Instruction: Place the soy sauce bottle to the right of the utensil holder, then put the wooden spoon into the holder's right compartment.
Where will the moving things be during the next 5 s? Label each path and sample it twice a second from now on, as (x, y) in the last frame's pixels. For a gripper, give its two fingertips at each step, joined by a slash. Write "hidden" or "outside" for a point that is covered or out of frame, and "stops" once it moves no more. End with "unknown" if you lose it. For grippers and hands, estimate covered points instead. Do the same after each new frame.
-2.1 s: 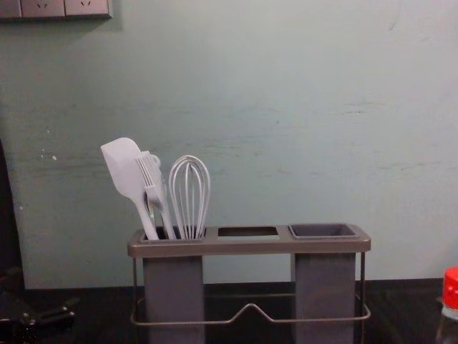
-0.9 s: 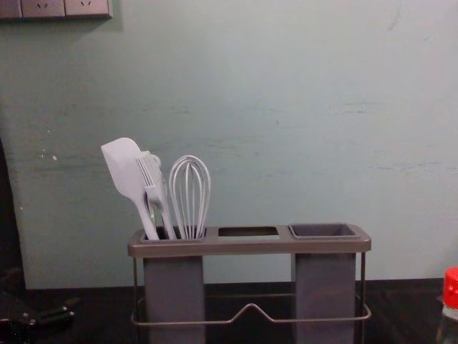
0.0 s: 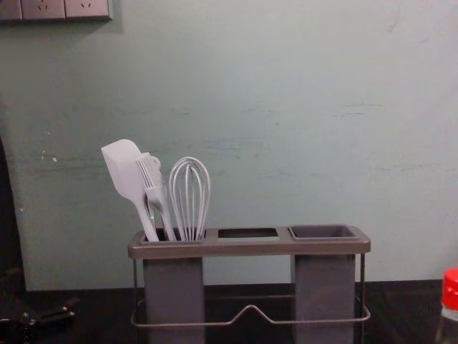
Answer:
soy sauce bottle with red cap: (453, 326) (453, 326) (453, 326) (454, 326) (455, 325) (457, 323) (449, 305) (425, 295) (406, 295) (396, 296) (394, 297)
robot's right gripper: outside outside outside (416, 315)/(454, 280) (422, 298)/(446, 279) (451, 264)/outside (440, 237)/(457, 230) (406, 229)/(424, 223) (385, 229)/(403, 224) (374, 216)/(404, 210) (387, 167)/(436, 154)

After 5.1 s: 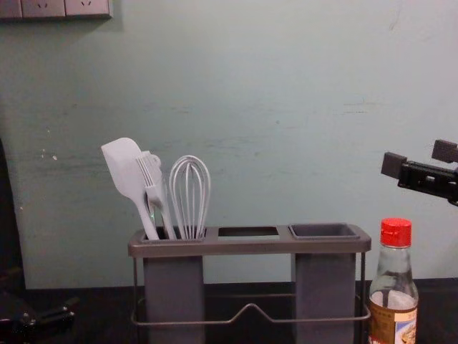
robot's right gripper: (386, 165)/(435, 150) (337, 244)/(381, 210) outside/(364, 342) outside outside outside outside outside outside outside outside

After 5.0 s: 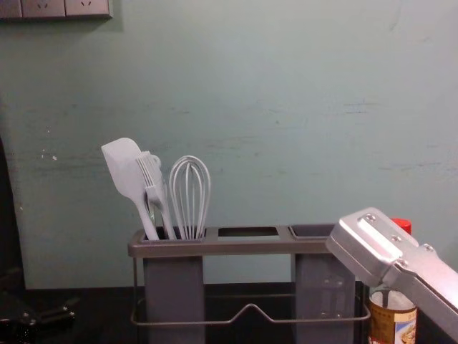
wooden spoon: hidden hidden hidden hidden (415, 226) (436, 175) (425, 162) (395, 175) (328, 133) (303, 112) (298, 121)
robot's right gripper: outside outside outside outside/(351, 320) (337, 198)/(389, 155) (377, 117)/(438, 86) (375, 119)/(435, 87) (322, 125)/(374, 93) (258, 85)/(303, 56) (247, 63)/(292, 43) (249, 68)/(296, 54)

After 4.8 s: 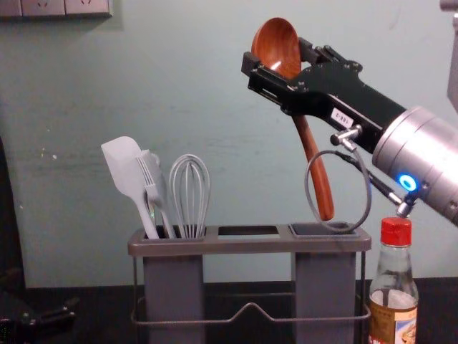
wooden spoon: (296, 114) (301, 133) (308, 168) (307, 221) (308, 233) (309, 245) stops
robot's right gripper: (247, 62)/(294, 47) (255, 81)/(303, 68) (263, 113)/(310, 100) (266, 142)/(315, 127) (276, 97)/(333, 85) (381, 57)/(445, 45) (448, 138)/outside (447, 243)/outside (441, 266)/outside stops

